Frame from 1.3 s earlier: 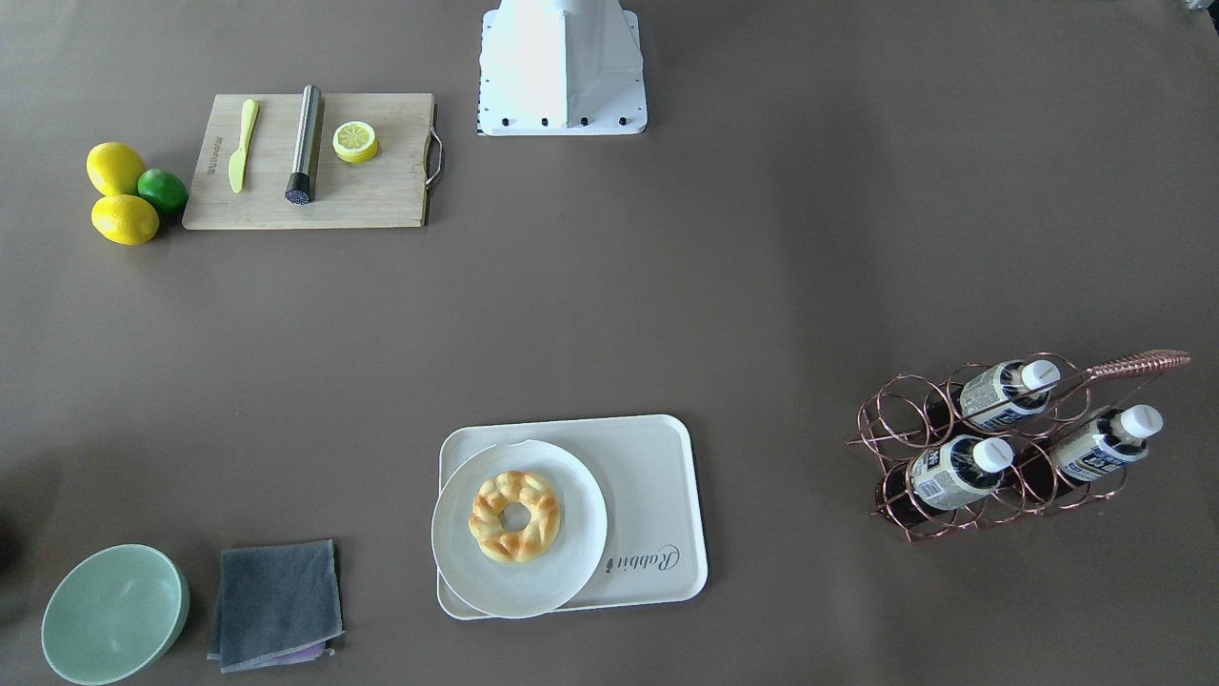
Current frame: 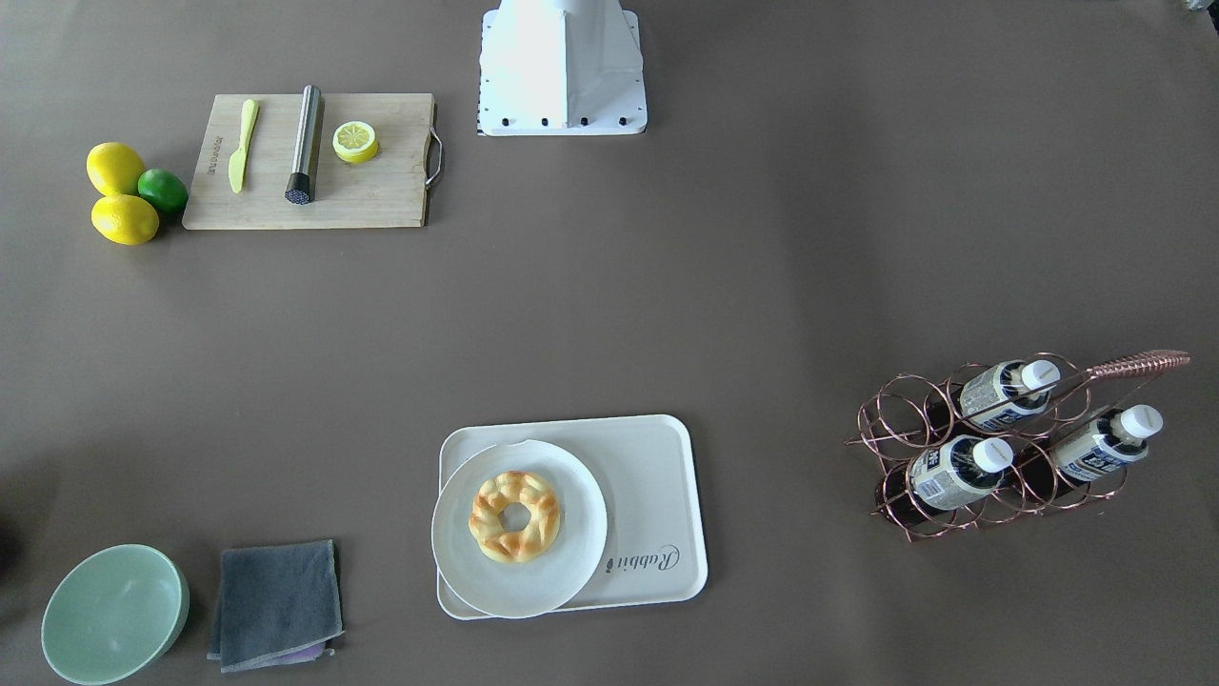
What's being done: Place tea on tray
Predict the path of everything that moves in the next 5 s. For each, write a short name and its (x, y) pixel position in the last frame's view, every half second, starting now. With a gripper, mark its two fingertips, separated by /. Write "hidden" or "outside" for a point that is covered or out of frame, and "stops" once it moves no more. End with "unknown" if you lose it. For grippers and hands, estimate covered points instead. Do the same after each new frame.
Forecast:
robot's left gripper: outside outside/(1216, 146) outside/(1215, 144) outside/(1217, 143) outside/(1217, 141) outside outside/(1217, 139) outside/(1188, 177) (1168, 274)/(1090, 266) (1091, 313)/(1015, 312) (1064, 365)/(991, 365)

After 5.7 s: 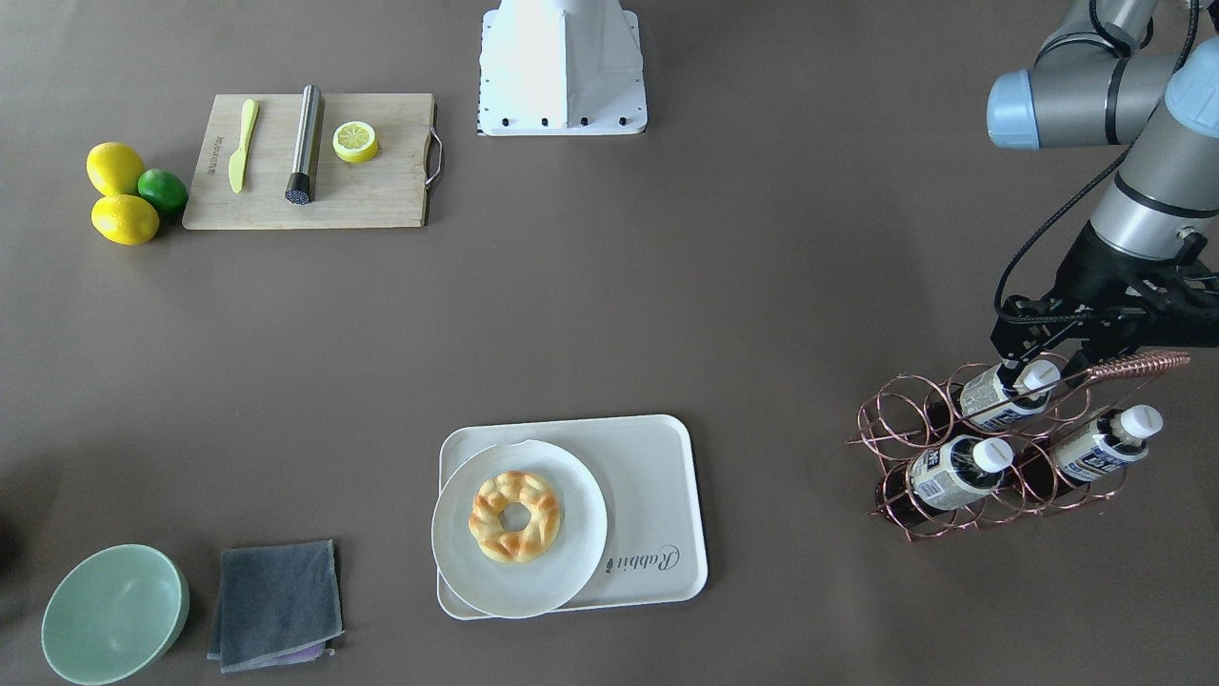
tea bottle with white cap: (992, 396) (999, 369) (1007, 342) (955, 302) (826, 257) (638, 226) (609, 214) (589, 206) (585, 205) stops
tea bottle with white cap: (1088, 452) (1082, 443) (1076, 434) (1072, 428) stops
robot's left gripper: (1064, 380)/(1005, 379) (1057, 382)/(1012, 381) (1074, 342)/(1043, 341) (1072, 239)/(1035, 239) (884, 216)/(851, 217) (656, 189)/(626, 189) (614, 175)/(587, 174) (606, 169)/(580, 168) (595, 168)/(569, 166) (597, 172)/(563, 169) (635, 171)/(559, 163)

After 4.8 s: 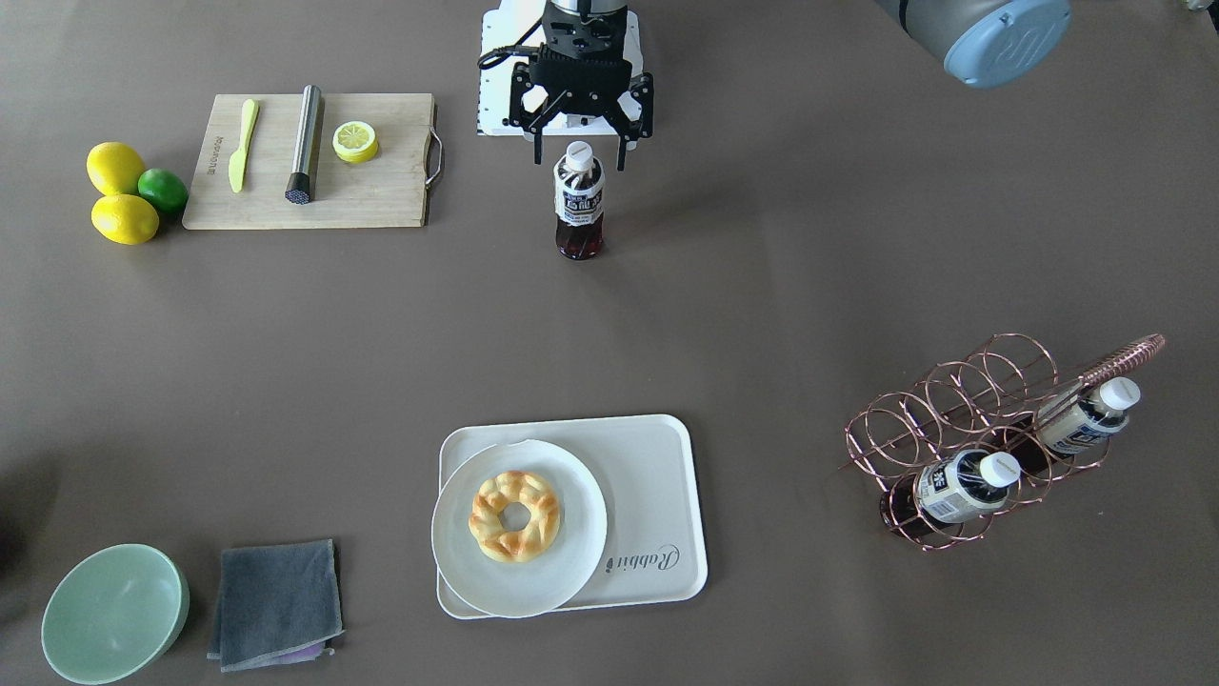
tea bottle with white cap: (579, 204) (579, 204) (579, 204) (580, 203) (582, 202) (584, 201) (588, 229) (595, 302) (606, 361) (621, 409) (636, 457)
robot's left gripper: (618, 168)/(549, 162) (710, 191)/(629, 179) (874, 223)/(789, 209) (903, 232)/(817, 219) (904, 232)/(819, 219) (904, 233)/(819, 220) (904, 232)/(819, 219) (994, 191)/(908, 177) (1168, 141)/(1080, 126) (1212, 137)/(1126, 120) (1207, 132)/(1122, 114)
robot's right gripper: outside (114, 232)/(32, 242) (446, 156)/(368, 156) (589, 135)/(515, 133) (610, 144)/(544, 144) (610, 160)/(573, 160) (601, 160)/(573, 160) (598, 223)/(565, 223) (636, 357)/(599, 355) (669, 448)/(633, 444) (669, 463)/(635, 458)

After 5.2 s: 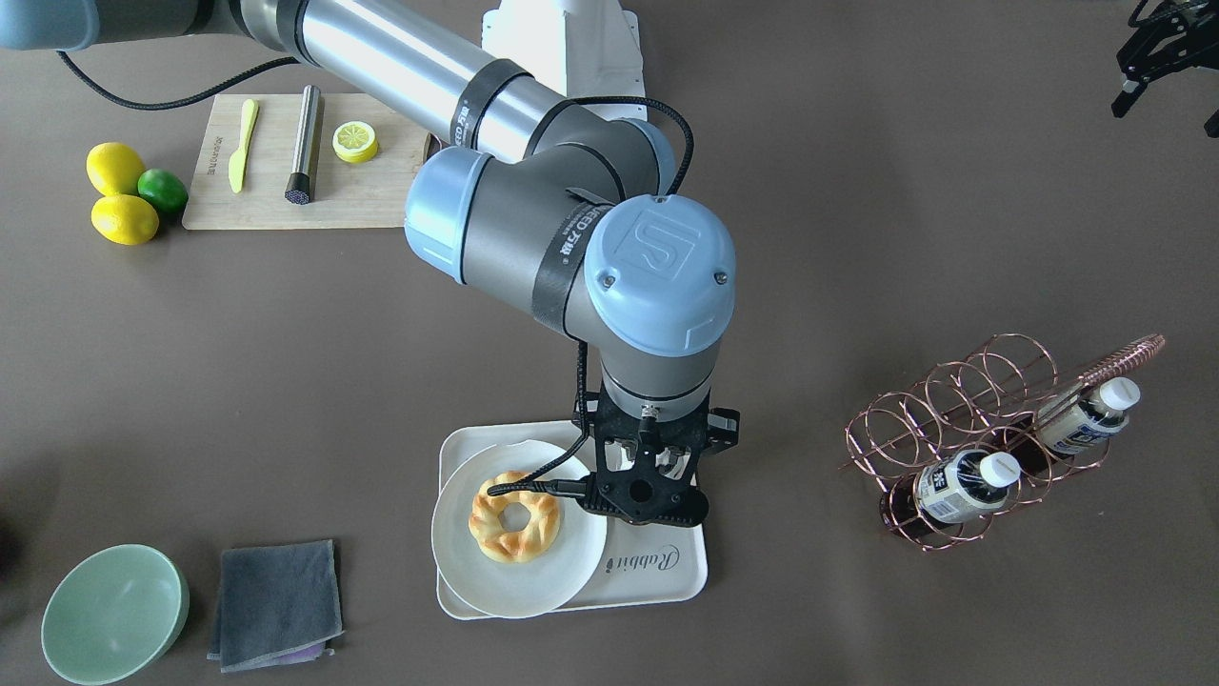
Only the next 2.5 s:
robot's left gripper: (1207, 131)/(1121, 113) (1208, 131)/(1123, 112) (1216, 135)/(1131, 118) outside/(1143, 122) outside/(1145, 136) outside/(1149, 135)
robot's right gripper: (671, 462)/(636, 457) (675, 463)/(634, 458) (624, 459)/(530, 451) (331, 409)/(231, 423) outside outside

